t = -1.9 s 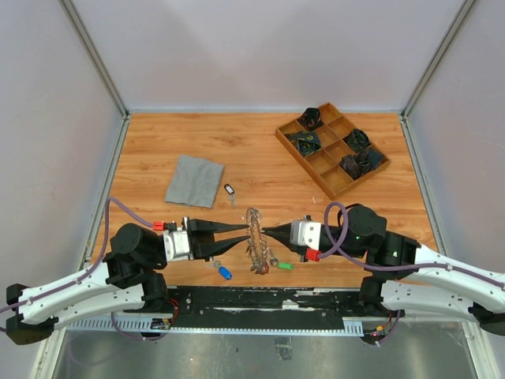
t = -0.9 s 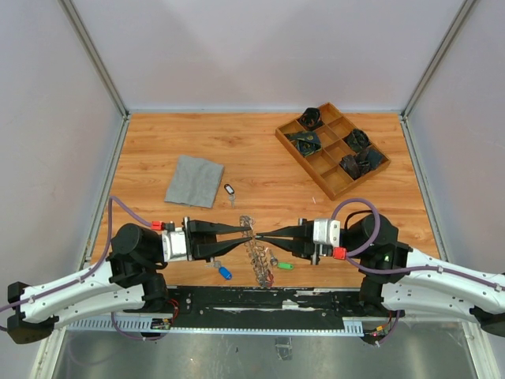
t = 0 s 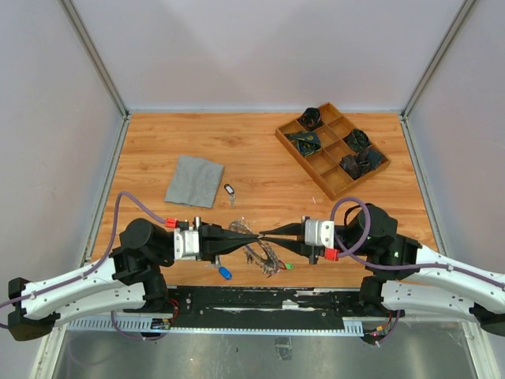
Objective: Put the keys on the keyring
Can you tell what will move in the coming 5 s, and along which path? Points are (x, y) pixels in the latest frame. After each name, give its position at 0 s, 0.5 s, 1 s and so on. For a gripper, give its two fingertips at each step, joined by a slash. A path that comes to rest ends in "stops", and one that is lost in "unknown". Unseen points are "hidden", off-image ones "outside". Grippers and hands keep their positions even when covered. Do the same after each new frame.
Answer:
large keyring with many clips: (256, 248) (262, 247) (257, 257) (260, 253) (259, 255) (258, 258) (257, 263) (254, 261) (260, 259) (261, 260) (264, 263)
robot's left gripper: (259, 237)/(259, 237) (265, 237)/(265, 237) (264, 241)/(264, 241) (264, 241)/(264, 241) (263, 242)/(263, 243) (246, 230)/(247, 237) (248, 238)/(250, 245) (252, 238)/(253, 244) (247, 240)/(248, 243) (250, 252)/(250, 252) (254, 258)/(254, 259)
robot's right gripper: (258, 238)/(259, 235) (271, 246)/(270, 235) (270, 241)/(270, 231) (266, 245)/(265, 239) (263, 242)/(263, 242) (265, 245)/(265, 245) (259, 249)/(259, 249) (254, 250)/(254, 250) (259, 251)/(259, 250) (262, 250)/(262, 249) (265, 255)/(265, 254)

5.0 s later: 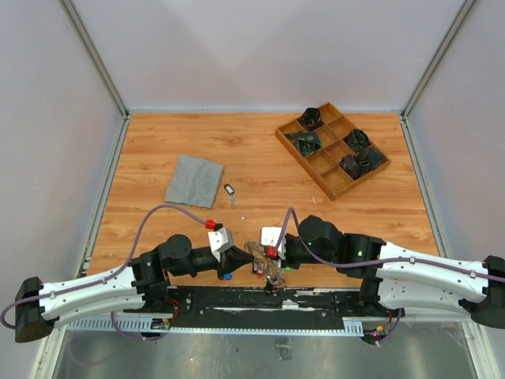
key with green tag: (282, 267) (280, 268) (277, 271) (275, 274) (278, 276) (279, 277) (279, 277) (276, 276) (270, 275) stops
robot's right gripper: (265, 255)/(265, 255) (264, 257)/(264, 256) (263, 261)/(263, 261) (260, 262)/(260, 261) (260, 265)/(260, 264) (260, 264)/(260, 263) (260, 261)/(260, 261) (260, 256)/(260, 256) (260, 255)/(260, 255) (259, 254)/(259, 254) (258, 259)/(258, 258)

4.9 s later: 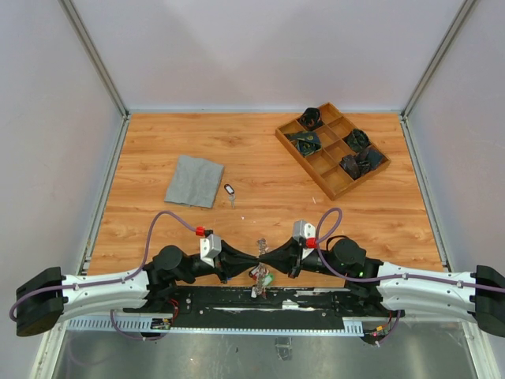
large keyring with many clips: (261, 267) (262, 268) (262, 264) (262, 266) (262, 268) (261, 268) (260, 265) (260, 258) (257, 245) (258, 255) (254, 257)
key with green tag: (267, 277) (267, 278) (267, 278) (267, 278) (267, 278) (268, 278) (269, 278) (283, 264) stops
robot's left gripper: (259, 260)/(259, 261) (260, 261)/(260, 261) (262, 257)/(262, 257) (260, 259)/(260, 259) (259, 259)/(259, 259) (258, 260)/(258, 260) (257, 257)/(257, 257) (255, 238)/(257, 249) (253, 229)/(255, 241) (254, 234)/(255, 245) (257, 241)/(258, 248)
robot's right gripper: (258, 258)/(258, 258) (260, 262)/(260, 259) (268, 262)/(268, 253) (271, 264)/(271, 255) (262, 258)/(262, 252) (260, 259)/(260, 256) (259, 256)/(259, 256) (261, 248)/(261, 247) (258, 235)/(258, 234) (258, 242)/(258, 241) (258, 244)/(258, 244)

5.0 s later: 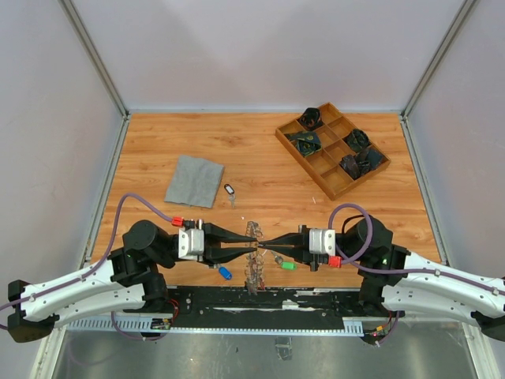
large keyring with many clips: (254, 257) (259, 255) (258, 260) (259, 260) (262, 258) (262, 257) (264, 254) (263, 250) (261, 247) (258, 246) (256, 235)
robot's left gripper: (257, 241)/(258, 248) (259, 247)/(259, 247) (261, 250)/(261, 250) (261, 250)/(261, 250) (260, 250)/(260, 250) (260, 244)/(260, 250) (260, 241)/(260, 251) (260, 239)/(261, 243) (262, 238)/(262, 238) (257, 236)/(257, 236) (253, 220)/(253, 220)
robot's right gripper: (258, 244)/(258, 244) (259, 247)/(259, 246) (266, 249)/(266, 245) (266, 253)/(265, 246) (263, 249)/(263, 248) (263, 247)/(263, 247) (263, 240)/(263, 240) (263, 239)/(263, 238) (263, 239)/(263, 238) (279, 232)/(283, 218) (294, 237)/(305, 230)

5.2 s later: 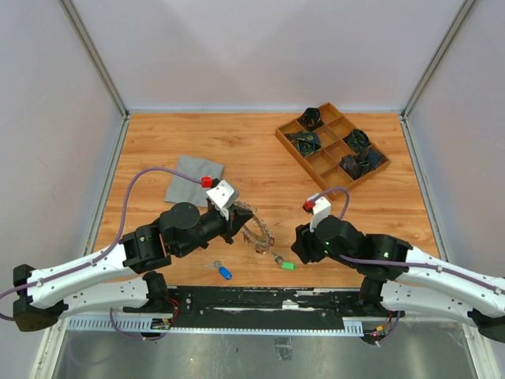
large keyring with many clips: (254, 227) (247, 232) (247, 230) (247, 227) (249, 225) (249, 227) (257, 226) (265, 221) (266, 221) (269, 222) (271, 223)
key with green tag: (284, 263) (284, 263) (284, 263) (283, 263) (281, 261) (279, 250) (285, 223) (286, 215) (281, 213) stops
robot's left gripper: (252, 212)/(252, 212) (242, 213)/(242, 213) (243, 214)/(243, 214) (243, 214)/(243, 214) (243, 214)/(243, 214) (243, 215)/(243, 215) (252, 214)/(252, 214) (266, 205)/(266, 205) (270, 207)/(270, 207) stops
robot's right gripper: (293, 246)/(304, 239) (288, 261)/(296, 260) (280, 258)/(287, 258) (280, 261)/(284, 261) (281, 262)/(282, 262) (280, 245)/(280, 245) (289, 215)/(290, 215) (288, 210)/(288, 209) (280, 203)/(280, 203) stops

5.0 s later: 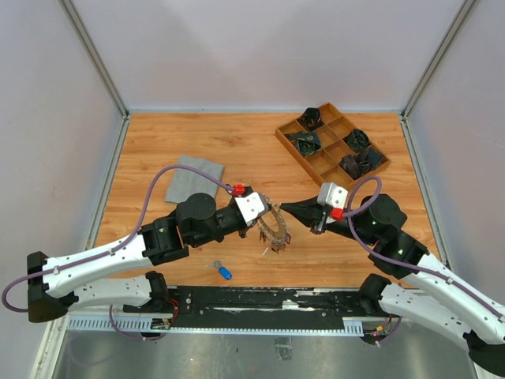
large keyring with many clips: (271, 223) (272, 218) (272, 221) (273, 221) (273, 222) (267, 226) (262, 232) (266, 242) (269, 244) stops
key with green tag: (279, 211) (280, 213) (278, 211) (279, 210) (278, 212) (275, 219) (271, 226) (270, 235) (273, 238) (276, 237) (278, 236)
robot's left gripper: (272, 206)/(272, 206) (272, 206)/(272, 206) (272, 207)/(272, 207) (272, 207)/(272, 207) (272, 207)/(272, 207) (270, 206)/(270, 206) (261, 218)/(261, 218) (263, 229)/(263, 229) (267, 232)/(267, 232) stops
robot's right gripper: (280, 205)/(281, 204) (278, 206)/(278, 206) (280, 202)/(280, 202) (281, 201)/(281, 201) (280, 201)/(280, 201) (284, 206)/(288, 198) (274, 222)/(275, 212) (272, 228)/(272, 217) (272, 233)/(271, 227) (272, 236)/(271, 231) (271, 235)/(270, 235)

